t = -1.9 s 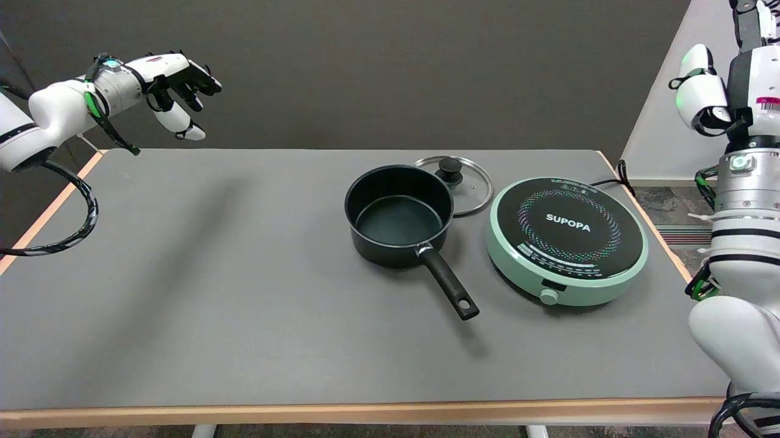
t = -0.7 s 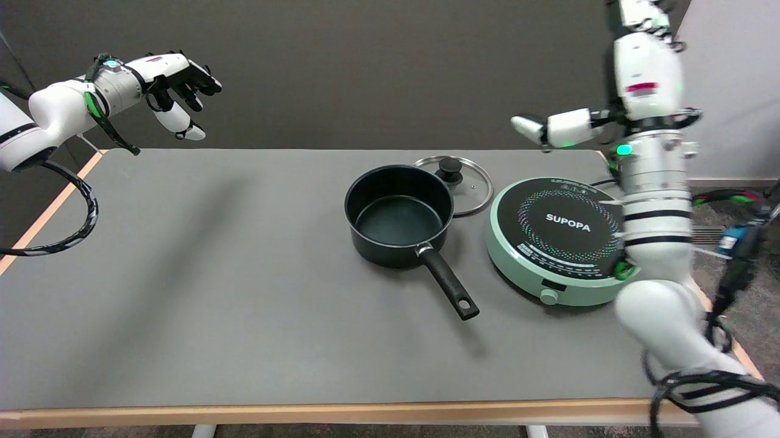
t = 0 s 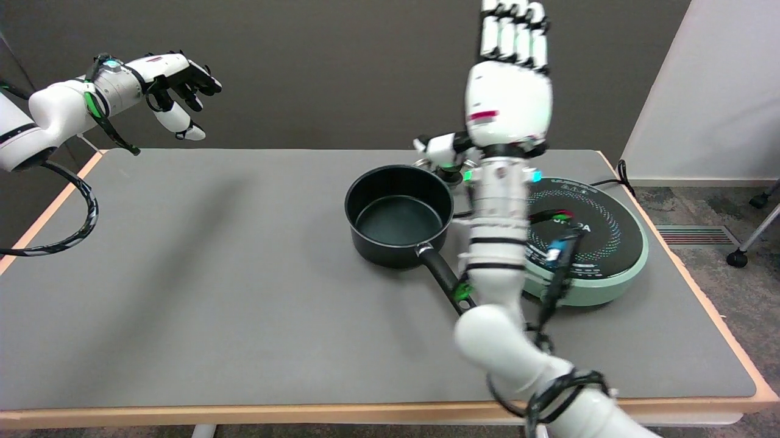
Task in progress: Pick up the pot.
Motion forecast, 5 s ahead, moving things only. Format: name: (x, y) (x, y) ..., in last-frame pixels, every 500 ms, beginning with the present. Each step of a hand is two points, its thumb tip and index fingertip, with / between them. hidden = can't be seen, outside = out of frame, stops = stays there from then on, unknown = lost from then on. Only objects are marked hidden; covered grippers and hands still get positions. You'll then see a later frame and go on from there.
right robot hand: (417, 145)/(490, 0) (355, 181)/(369, 18) (363, 225)/(394, 73) (371, 269)/(418, 129) (373, 299)/(432, 167) (369, 306)/(431, 181) (368, 310)/(436, 191) (373, 307)/(447, 197) (376, 306)/(455, 203) (379, 306)/(458, 209) (381, 307)/(462, 216)

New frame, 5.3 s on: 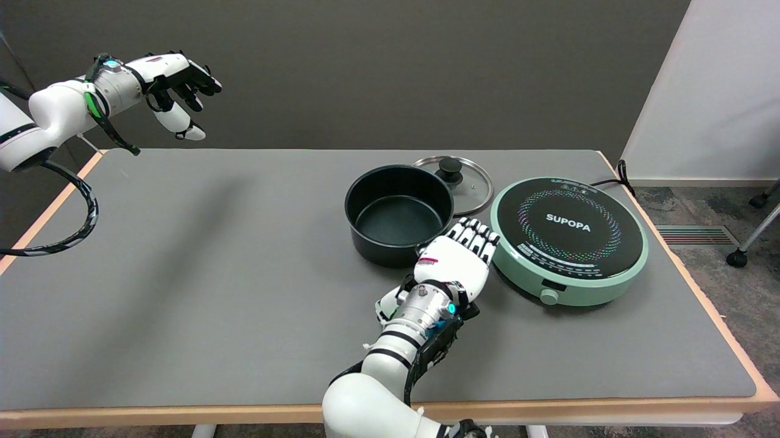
right robot hand: (383, 308)/(463, 220) (380, 309)/(464, 224) (378, 304)/(462, 217) (376, 301)/(461, 214) (374, 302)/(462, 219) (374, 305)/(459, 227) (374, 304)/(452, 235) (378, 301)/(453, 233) (379, 301)/(456, 230) stops

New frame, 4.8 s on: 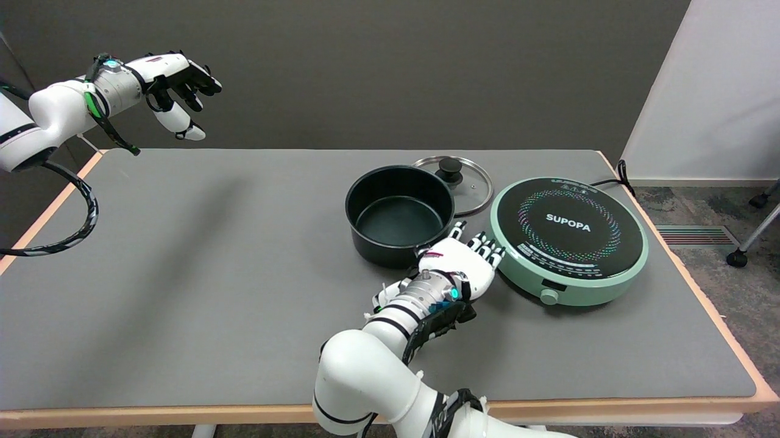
right robot hand: (380, 302)/(462, 224) (379, 304)/(458, 231) (384, 304)/(459, 237) (391, 301)/(450, 258) (394, 298)/(447, 259) (395, 298)/(447, 262) (399, 297)/(446, 266) (406, 293)/(447, 266) (410, 288)/(447, 265) (413, 284)/(447, 263) (416, 279)/(447, 260)

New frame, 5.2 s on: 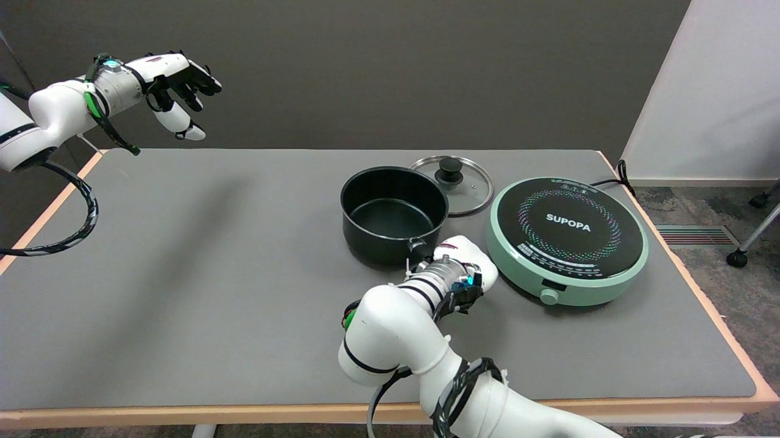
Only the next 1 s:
black saucepan with long handle: (401, 225) (393, 207) (385, 190)
right robot hand: (417, 277)/(447, 259) (414, 263)/(443, 243) (410, 249)/(440, 227)

